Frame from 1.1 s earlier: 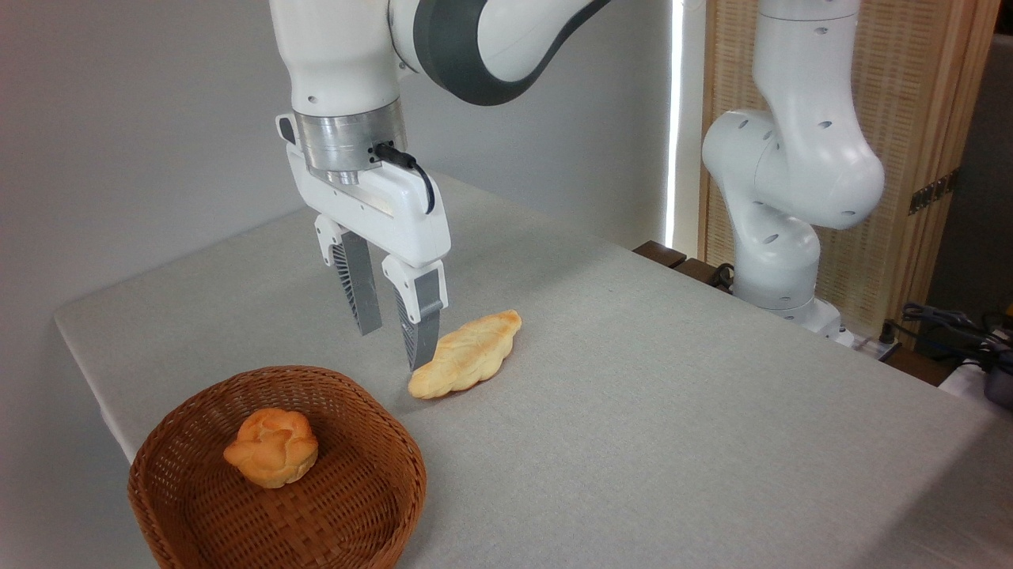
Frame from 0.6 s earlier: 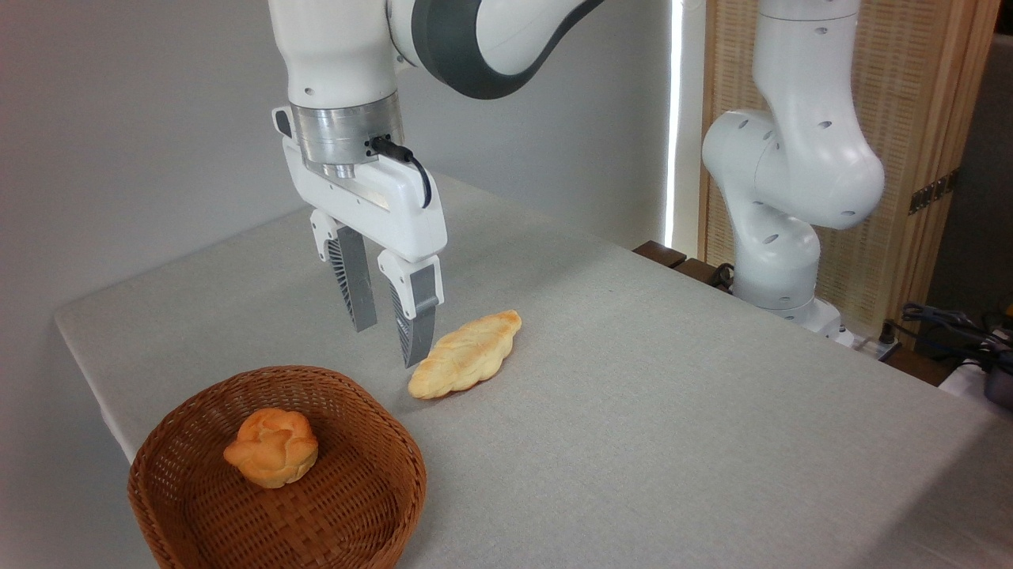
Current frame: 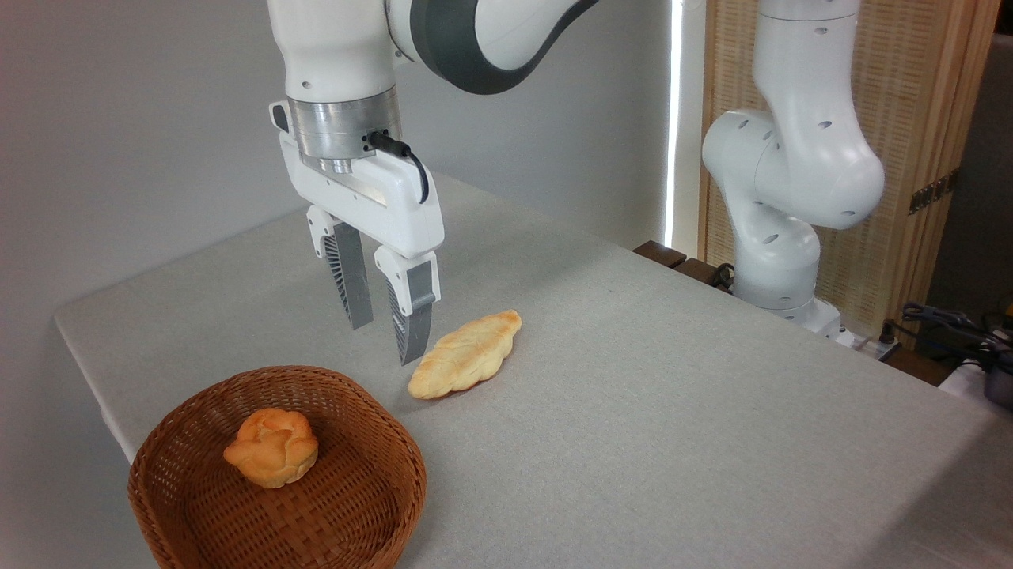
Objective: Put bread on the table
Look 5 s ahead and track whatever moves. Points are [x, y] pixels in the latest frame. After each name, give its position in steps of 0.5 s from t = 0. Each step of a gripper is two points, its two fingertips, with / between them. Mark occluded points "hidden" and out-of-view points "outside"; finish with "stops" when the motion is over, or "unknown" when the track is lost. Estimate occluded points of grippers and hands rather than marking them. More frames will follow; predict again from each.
round orange bread roll: [272, 447] [272, 447] [272, 447] [272, 447] [272, 447] [272, 447] [272, 447] [273, 450] [274, 453] [274, 430] [348, 381]
robot gripper: [361, 324]/[411, 360] [327, 345]/[375, 384] [293, 366]/[338, 408] [260, 387]/[301, 431] [258, 401]/[292, 447] [257, 416]/[283, 462] [256, 430]/[274, 477] [257, 434]/[272, 474] [258, 437]/[269, 472] [253, 414]/[271, 446] [322, 369]/[349, 395]

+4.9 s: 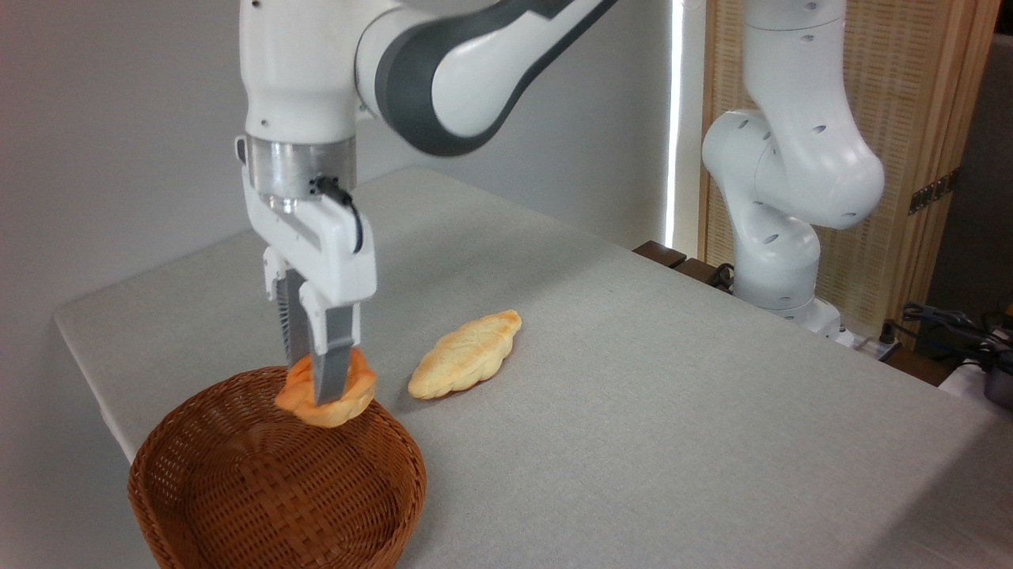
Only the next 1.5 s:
round orange bread roll: [328, 387] [431, 356] [481, 365] [492, 372]
robot gripper: [301, 375]/[328, 401] [405, 348]/[435, 368] [453, 362]/[489, 382] [435, 351]/[481, 378]

